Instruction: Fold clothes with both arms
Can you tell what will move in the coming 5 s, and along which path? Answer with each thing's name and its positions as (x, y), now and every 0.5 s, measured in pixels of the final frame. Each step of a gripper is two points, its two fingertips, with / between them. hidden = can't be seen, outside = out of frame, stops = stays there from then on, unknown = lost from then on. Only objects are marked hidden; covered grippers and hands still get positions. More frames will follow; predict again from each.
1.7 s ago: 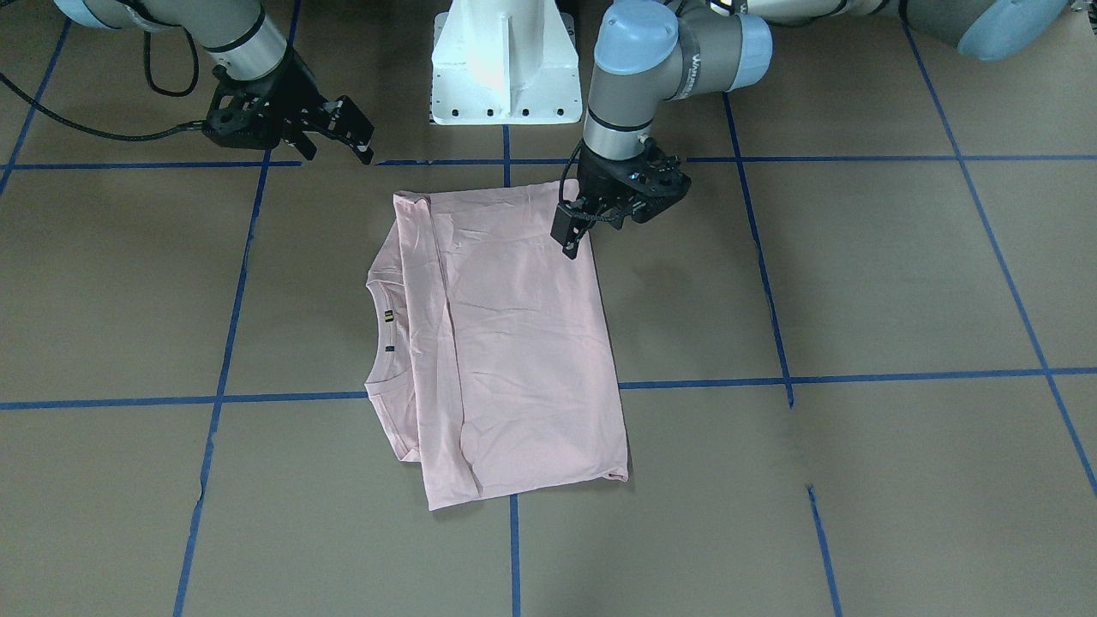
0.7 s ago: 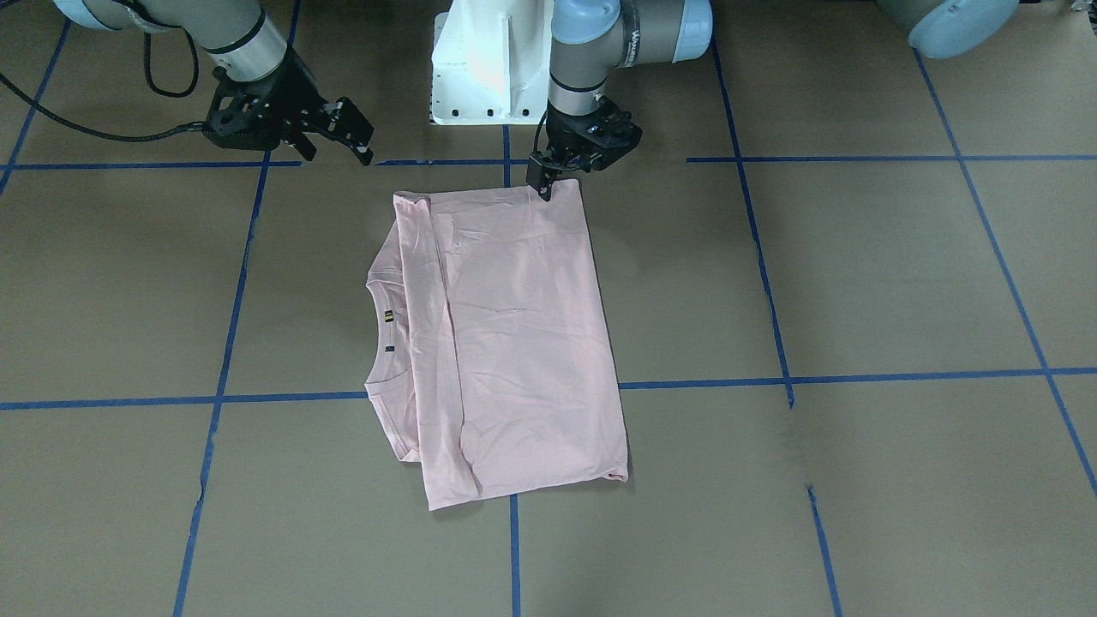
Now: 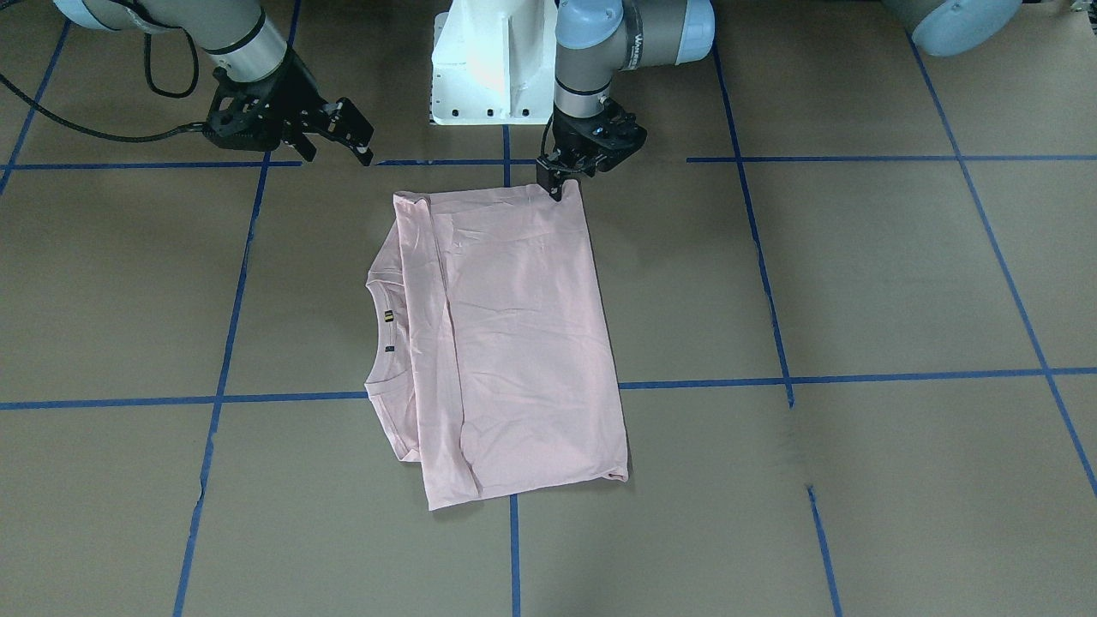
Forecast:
pink t-shirt: (499, 346) (499, 345) (499, 343) (499, 342) (499, 342) (499, 341) (499, 341) (498, 341) (495, 336) (495, 331) (501, 313)
robot's left gripper: (587, 176)/(553, 200) (574, 186)/(566, 192) (567, 177)/(566, 177) (567, 173)/(566, 173) (567, 172)/(566, 172) (567, 173)/(567, 173) (567, 173)/(567, 173) (568, 174)/(567, 174) (568, 175)/(567, 175) (570, 164)/(569, 164) (588, 121)/(587, 121)
robot's right gripper: (368, 162)/(316, 158) (367, 163)/(315, 159) (370, 173)/(319, 166) (400, 210)/(354, 191) (423, 212)/(377, 192) (425, 222)/(379, 201) (424, 223)/(383, 204) (417, 220)/(395, 210) (412, 217)/(410, 216) (420, 206)/(418, 205) (426, 165)/(424, 165)

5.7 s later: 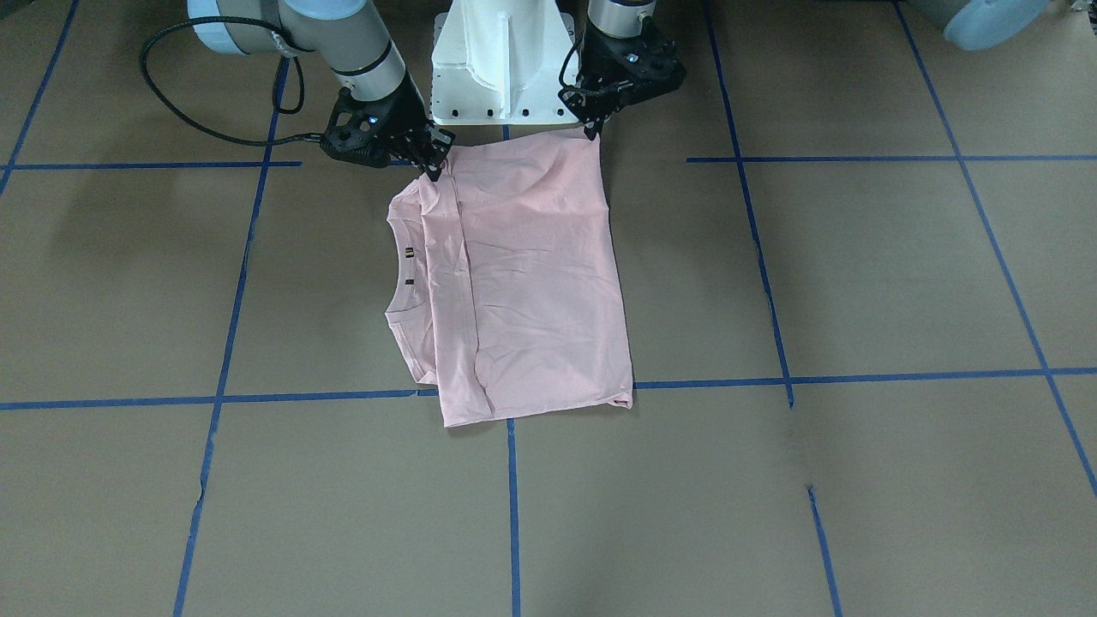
pink t-shirt: (513, 278) (515, 299) (517, 321) (517, 332) (517, 341) stops
robot's left gripper: (590, 137)/(589, 137) (597, 195)/(597, 195) (599, 226)/(598, 226) (641, 361)/(638, 362) (714, 393)/(665, 418) (776, 401)/(717, 422) (1005, 396)/(928, 399) outside outside outside outside
robot's right gripper: (436, 176)/(434, 176) (448, 236)/(446, 235) (451, 285)/(449, 284) (460, 398)/(456, 396) (448, 470)/(399, 448) (355, 506)/(290, 482) (102, 473)/(9, 471) outside outside outside outside

